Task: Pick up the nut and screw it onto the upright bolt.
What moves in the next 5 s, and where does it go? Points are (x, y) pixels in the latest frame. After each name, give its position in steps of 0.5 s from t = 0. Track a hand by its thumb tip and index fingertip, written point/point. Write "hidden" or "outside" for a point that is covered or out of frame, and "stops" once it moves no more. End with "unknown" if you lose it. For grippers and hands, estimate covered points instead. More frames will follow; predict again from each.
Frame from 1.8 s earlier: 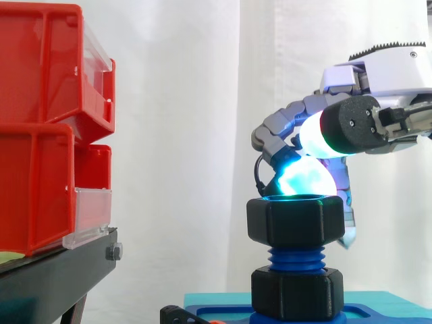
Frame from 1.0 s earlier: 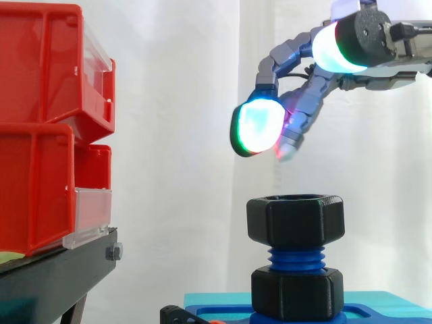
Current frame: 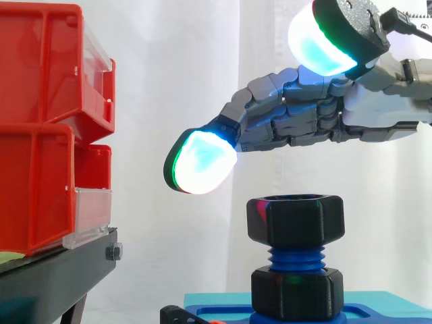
robot hand with glowing fingertips: (296, 49)/(190, 188) (302, 57)/(201, 206) (305, 66)/(214, 220) (303, 84)/(225, 226) (300, 104)/(237, 227) (298, 114)/(255, 230) (303, 132)/(309, 220) (298, 102)/(305, 192) (280, 86)/(207, 177) (271, 70)/(167, 195) (282, 90)/(196, 231)

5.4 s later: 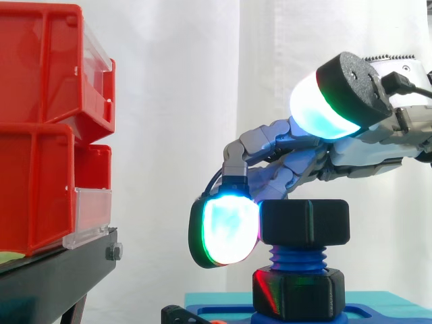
black hex nut: (304, 223) (306, 221) (305, 221) (305, 224) (301, 225) (299, 227) stops
robot hand with glowing fingertips: (296, 113)/(229, 261) (297, 123)/(237, 261) (298, 130)/(246, 260) (299, 138)/(262, 257) (303, 148)/(294, 249) (310, 136)/(320, 223) (317, 99)/(298, 193) (315, 80)/(245, 186) (311, 75)/(210, 188) (309, 76)/(185, 193) (319, 98)/(194, 209)

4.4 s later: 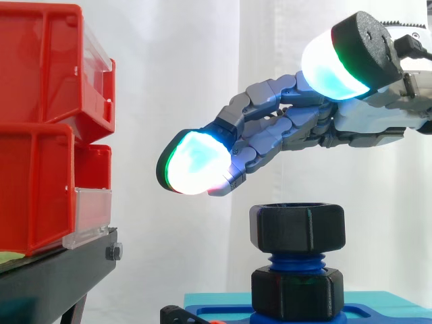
robot hand with glowing fingertips: (307, 72)/(183, 190) (317, 93)/(192, 206) (327, 115)/(201, 222) (332, 129)/(211, 233) (328, 131)/(225, 237) (324, 132)/(238, 241) (324, 136)/(259, 238) (325, 142)/(284, 230) (326, 148)/(309, 223) (324, 135)/(293, 215) (321, 118)/(266, 206)

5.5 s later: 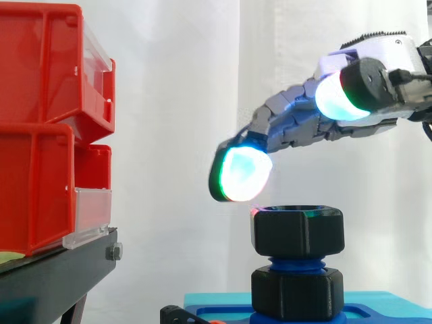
robot hand with glowing fingertips: (319, 101)/(240, 198) (315, 97)/(230, 203) (311, 94)/(221, 208) (308, 99)/(221, 215) (308, 114)/(235, 224) (308, 129)/(248, 234) (305, 129)/(240, 222) (301, 128)/(231, 211) (302, 109)/(218, 207) (305, 108)/(219, 217) (310, 120)/(230, 230)

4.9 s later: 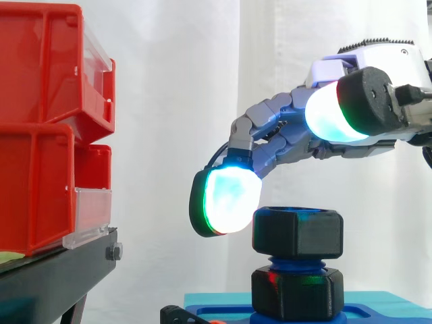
robot hand with glowing fingertips: (309, 117)/(228, 229) (315, 132)/(239, 234) (319, 145)/(255, 237) (318, 152)/(293, 231) (315, 153)/(319, 222) (307, 136)/(276, 221) (300, 118)/(228, 222) (296, 105)/(199, 222) (297, 101)/(200, 224) (301, 115)/(212, 238) (301, 124)/(222, 244)

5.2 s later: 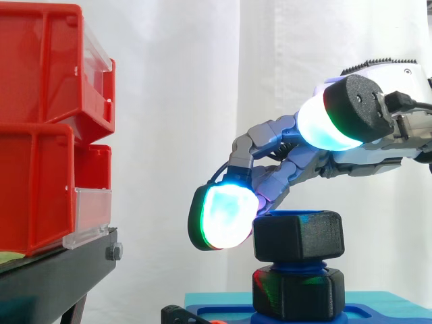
robot hand with glowing fingertips: (301, 126)/(225, 245) (300, 140)/(246, 243) (301, 141)/(266, 238) (301, 129)/(295, 220) (301, 109)/(319, 193) (303, 100)/(271, 195) (304, 87)/(219, 198) (302, 73)/(201, 196) (306, 91)/(206, 218) (306, 94)/(218, 223) (306, 99)/(229, 229)

